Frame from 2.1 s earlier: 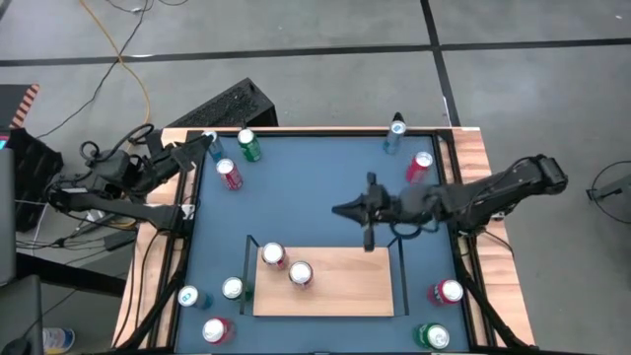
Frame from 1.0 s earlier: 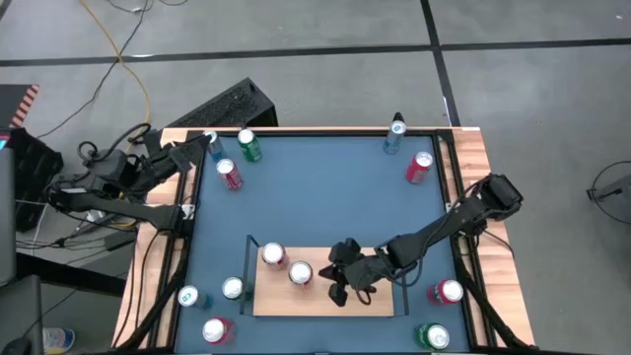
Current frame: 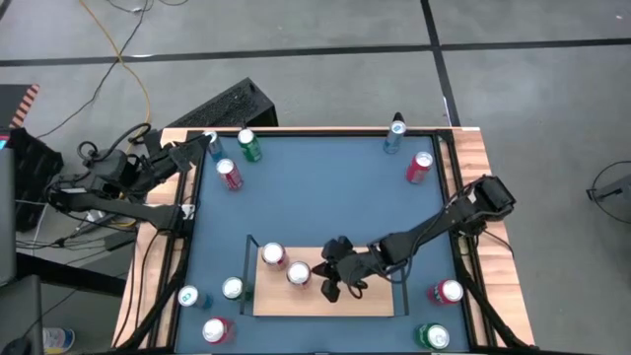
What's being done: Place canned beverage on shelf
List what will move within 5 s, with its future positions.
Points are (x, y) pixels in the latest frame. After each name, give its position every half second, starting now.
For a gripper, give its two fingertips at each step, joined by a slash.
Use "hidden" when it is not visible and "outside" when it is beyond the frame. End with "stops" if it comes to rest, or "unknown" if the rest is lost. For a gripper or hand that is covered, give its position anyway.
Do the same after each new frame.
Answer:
robot's left gripper: (206, 133)/(212, 135) (206, 133)/(212, 135) (207, 134)/(212, 136) (207, 133)/(212, 136) (210, 135)/(215, 141) (250, 184)/(244, 206) (270, 215)/(264, 244) (252, 216)/(247, 250) (263, 234)/(258, 267) (246, 212)/(243, 245) (235, 204)/(230, 237)
robot's right gripper: (311, 269)/(311, 269) (306, 269)/(306, 269) (310, 275)/(310, 275) (306, 275)/(306, 275) (300, 270)/(300, 270) (316, 254)/(316, 254) (344, 240)/(344, 240) (332, 256)/(332, 256) (330, 262)/(330, 262) (310, 288)/(310, 288) (304, 268)/(304, 268)

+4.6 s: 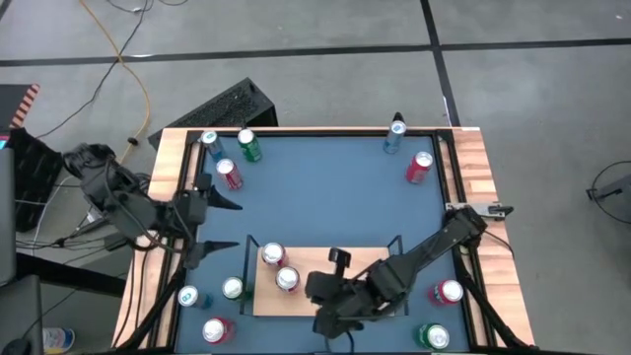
robot's left gripper: (243, 209)/(240, 243) (233, 202)/(228, 236) (230, 198)/(225, 231) (226, 185)/(223, 218) (215, 168)/(214, 199) (213, 164)/(214, 194) (211, 156)/(215, 185) stops
robot's right gripper: (309, 286)/(309, 286) (306, 267)/(306, 267) (308, 259)/(308, 259) (323, 234)/(323, 234) (350, 209)/(350, 209) (349, 197)/(349, 197) (324, 244)/(324, 244) (302, 267)/(302, 267) (295, 271)/(295, 271) (301, 286)/(301, 286) (297, 289)/(297, 289)

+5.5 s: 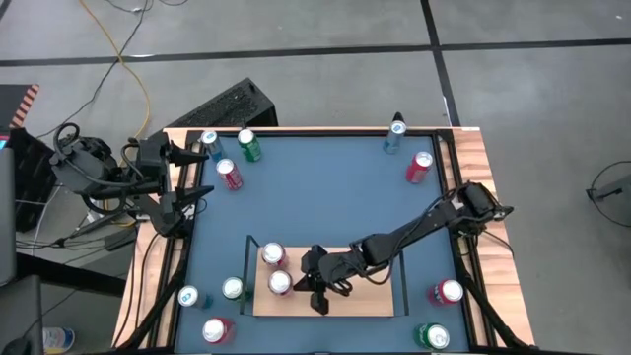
robot's left gripper: (211, 156)/(215, 186) (211, 156)/(215, 186) (211, 156)/(215, 186) (211, 156)/(215, 186) (211, 156)/(215, 186) (211, 156)/(215, 186) (211, 156)/(215, 186) (211, 156)/(215, 186) (211, 155)/(214, 184) (211, 155)/(214, 184) (227, 194)/(224, 225)
robot's right gripper: (293, 288)/(293, 288) (290, 275)/(290, 275) (291, 281)/(291, 281) (289, 277)/(289, 277) (288, 277)/(288, 277) (285, 274)/(285, 274) (286, 274)/(286, 274) (301, 247)/(301, 247) (357, 189)/(357, 189) (419, 169)/(421, 166) (372, 208)/(378, 194)

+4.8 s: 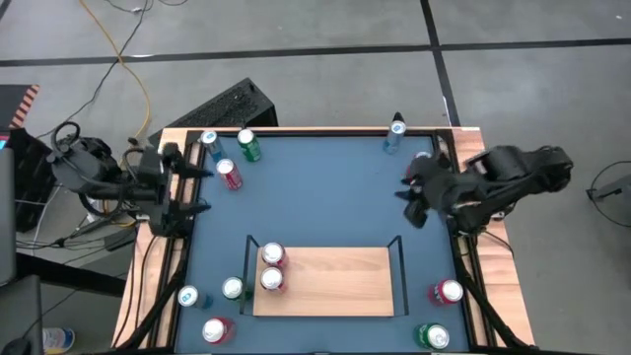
robot's left gripper: (218, 178)/(214, 209) (210, 168)/(222, 190) (197, 148)/(216, 165) (198, 147)/(215, 164) (209, 151)/(226, 167) (219, 156)/(234, 172) (216, 157)/(233, 170) (217, 167)/(235, 177) (224, 167)/(238, 175) (214, 166)/(230, 169) (221, 169)/(236, 164)
robot's right gripper: (394, 195)/(399, 185) (352, 208)/(357, 192) (348, 191)/(355, 176) (344, 184)/(350, 169) (341, 181)/(348, 166) (342, 182)/(349, 167) (344, 182)/(350, 167) (344, 182)/(350, 167) (345, 183)/(351, 167) (346, 183)/(352, 168) (330, 181)/(336, 166)

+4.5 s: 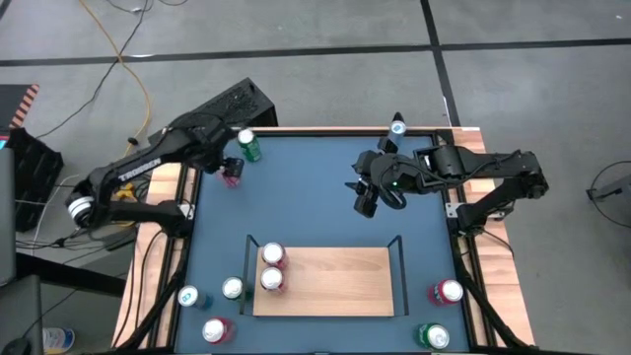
red soda can: (227, 173) (242, 172) (257, 172) (272, 172) (290, 208) (307, 245) (311, 259) (312, 263) stops
robot's left gripper: (214, 166)/(230, 169) (221, 169)/(236, 164) (237, 167)/(250, 162) (253, 170)/(266, 169) (287, 200)/(303, 206) (305, 232)/(321, 243) (306, 244)/(321, 257) (307, 244)/(321, 259) (306, 244)/(322, 263) (301, 235)/(317, 254) (263, 199)/(274, 220)
robot's right gripper: (346, 183)/(352, 168) (330, 181)/(336, 166) (309, 189)/(315, 169) (329, 182)/(334, 160) (353, 179)/(359, 157) (363, 182)/(370, 160) (363, 185)/(369, 163) (363, 188)/(369, 165) (363, 190)/(368, 168) (363, 216)/(365, 192) (317, 262)/(322, 236)

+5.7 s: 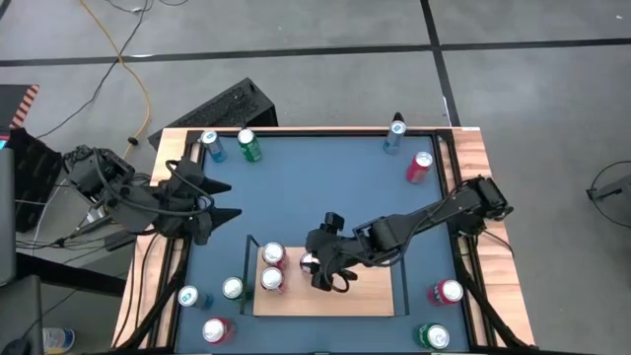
red soda can: (312, 264) (312, 264) (311, 264) (308, 266) (307, 266) (307, 266) (307, 266) (306, 267) (306, 272) (305, 280) (305, 288)
robot's right gripper: (302, 264)/(308, 241) (305, 269)/(310, 247) (303, 272)/(308, 249) (305, 272)/(309, 250) (301, 277)/(302, 253) (303, 278)/(304, 254) (304, 279)/(304, 252) (302, 277)/(302, 250) (301, 281)/(301, 257) (303, 282)/(305, 264) (302, 297)/(304, 278)

